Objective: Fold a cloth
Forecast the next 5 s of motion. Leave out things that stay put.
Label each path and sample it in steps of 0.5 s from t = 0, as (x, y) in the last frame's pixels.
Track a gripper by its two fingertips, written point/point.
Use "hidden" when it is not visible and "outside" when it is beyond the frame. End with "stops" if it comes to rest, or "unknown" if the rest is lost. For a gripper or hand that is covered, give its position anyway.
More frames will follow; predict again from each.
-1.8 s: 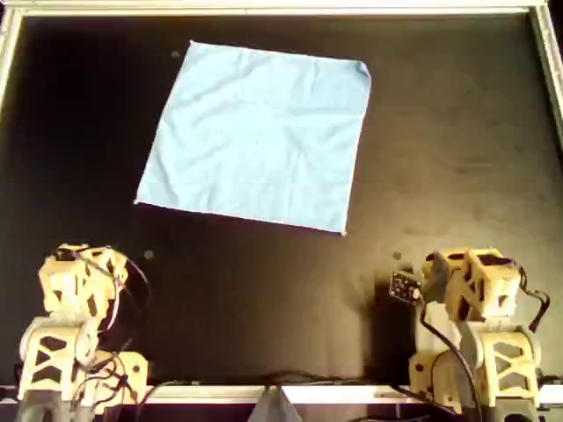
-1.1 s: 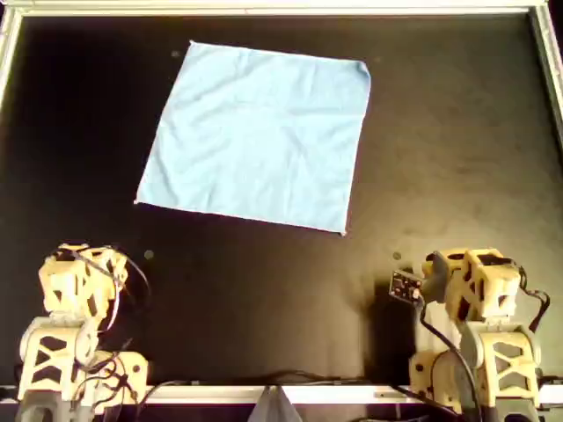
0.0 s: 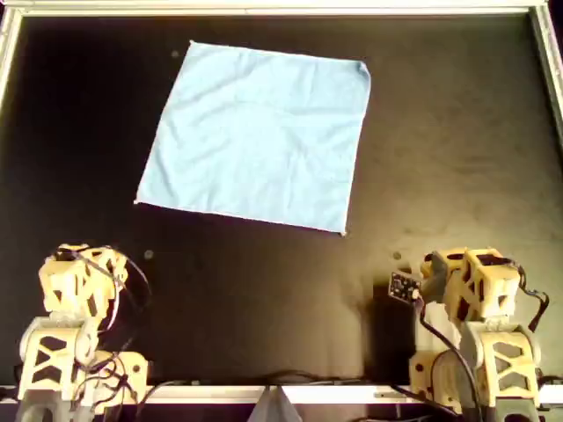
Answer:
left gripper: (109, 262)/(114, 264) (109, 262)/(114, 264) (108, 258)/(114, 259) (106, 239)/(112, 236) (127, 231)/(133, 229) (133, 215)/(150, 222) (137, 206)/(155, 213) (141, 197)/(160, 205) (142, 196)/(157, 203) (145, 197)/(155, 201) (150, 200)/(154, 202)
right gripper: (427, 258)/(432, 256) (426, 258)/(431, 255) (429, 240)/(435, 238) (413, 226)/(421, 221) (387, 237)/(393, 233) (367, 240)/(373, 235) (351, 236)/(351, 224) (334, 233)/(328, 214) (333, 229)/(325, 211) (334, 224)/(330, 213) (340, 218)/(339, 212)

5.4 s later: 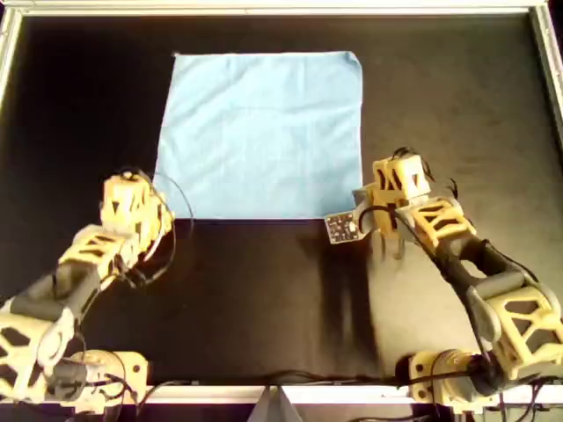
light blue cloth: (262, 138) (271, 152) (277, 155) (277, 142) (278, 130) (280, 121) (281, 118) stops
left gripper: (157, 211)/(162, 214) (166, 224)/(170, 226) (174, 214)/(178, 217) (182, 172)/(187, 175) (191, 125)/(196, 128) (190, 96)/(194, 98) (190, 90)/(194, 92) (191, 90)/(196, 92) (186, 93)/(196, 92) (151, 116)/(165, 113) (106, 154)/(120, 149)
right gripper: (361, 207)/(360, 201) (371, 225)/(370, 219) (376, 220)/(376, 215) (375, 182)/(376, 176) (372, 135)/(373, 130) (372, 100)/(374, 95) (373, 96)/(376, 88) (374, 98)/(377, 88) (375, 101)/(380, 88) (410, 112)/(416, 101) (458, 138)/(467, 132)

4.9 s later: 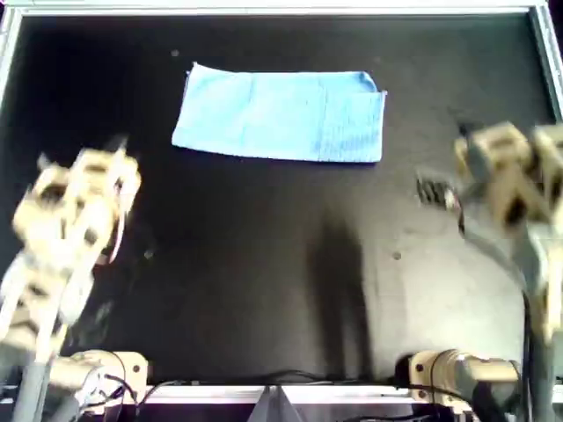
left gripper: (109, 143)/(123, 139) (94, 194)/(106, 189) (109, 217)/(120, 212) (118, 232)/(128, 228) (120, 235)/(130, 232) (130, 216)/(141, 215) (147, 183)/(160, 185) (164, 150)/(178, 155) (170, 140)/(184, 147) (174, 137)/(185, 144) (176, 138)/(185, 143)
right gripper: (454, 123)/(463, 118) (473, 198)/(485, 189) (451, 227)/(460, 222) (433, 234)/(441, 231) (417, 237)/(425, 234) (400, 224)/(407, 218) (384, 199)/(390, 190) (367, 175)/(372, 161) (363, 164)/(364, 150) (363, 160)/(360, 147) (365, 164)/(365, 154)

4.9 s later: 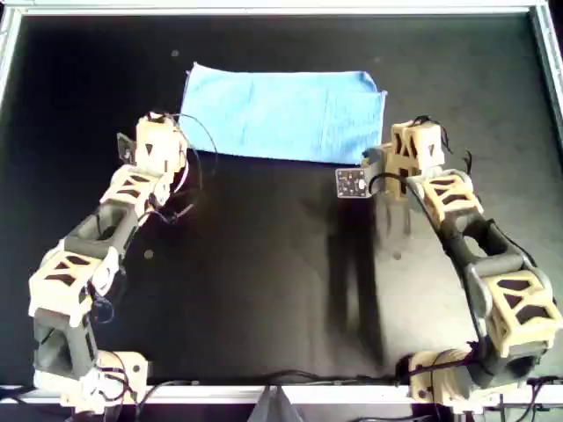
light blue cloth: (281, 115) (281, 115) (281, 115) (281, 116) (281, 126) (283, 159) (287, 186) (289, 193) stops
left gripper: (176, 138)/(185, 143) (179, 139)/(184, 142) (179, 139)/(184, 142) (179, 139)/(184, 142) (182, 156)/(186, 159) (179, 191)/(184, 194) (179, 222)/(184, 225) (177, 228)/(186, 235) (153, 222)/(164, 226) (124, 214)/(135, 213) (95, 206)/(107, 200)
right gripper: (364, 164)/(364, 154) (368, 167)/(367, 156) (363, 154)/(363, 141) (368, 151)/(368, 144) (371, 154)/(371, 149) (378, 185)/(378, 180) (386, 214)/(386, 208) (389, 220)/(389, 212) (400, 219)/(402, 210) (412, 217)/(417, 207) (424, 215)/(432, 204)

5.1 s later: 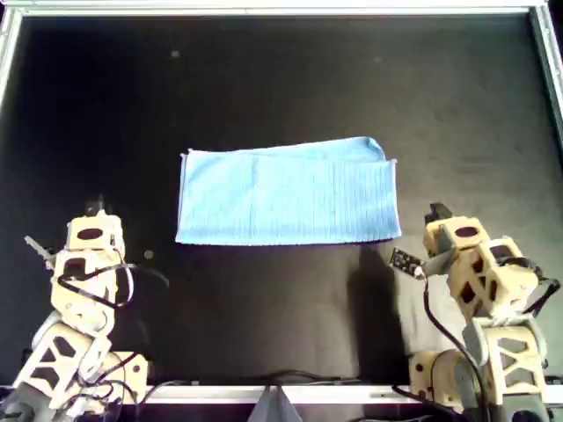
light blue cloth: (289, 194) (289, 194) (289, 194) (289, 194) (289, 194) (289, 194) (289, 194) (289, 194) (287, 194) (269, 192) (241, 190)
right gripper: (427, 215)/(435, 204) (418, 228)/(426, 221) (394, 260)/(405, 250) (397, 244)/(405, 231) (385, 233)/(391, 220) (387, 234)/(389, 219) (387, 235)/(389, 216) (384, 227)/(386, 216) (378, 211)/(380, 206) (323, 190)/(325, 184) (231, 189)/(234, 183)

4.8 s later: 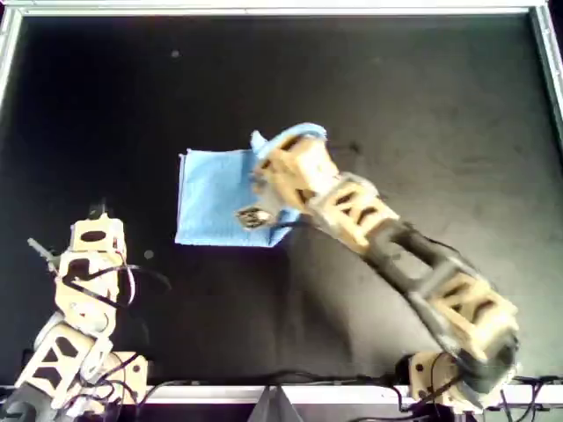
light blue cloth: (247, 190) (231, 189) (227, 189) stops
left gripper: (93, 206)/(105, 200) (93, 206)/(105, 200) (93, 206)/(105, 200) (93, 206)/(105, 200) (92, 206)/(104, 201) (91, 207)/(102, 201) (82, 208)/(93, 201) (70, 209)/(81, 202) (69, 210)/(80, 203) (77, 223)/(87, 219) (127, 227)/(136, 224)
right gripper: (253, 180)/(256, 175) (198, 203)/(200, 196) (201, 211)/(202, 197) (257, 179)/(259, 164) (338, 171)/(342, 158) (415, 195)/(421, 184) (464, 215)/(473, 209) (442, 222)/(451, 218) (429, 235)/(438, 231) (431, 227)/(440, 222) (431, 224)/(440, 220)

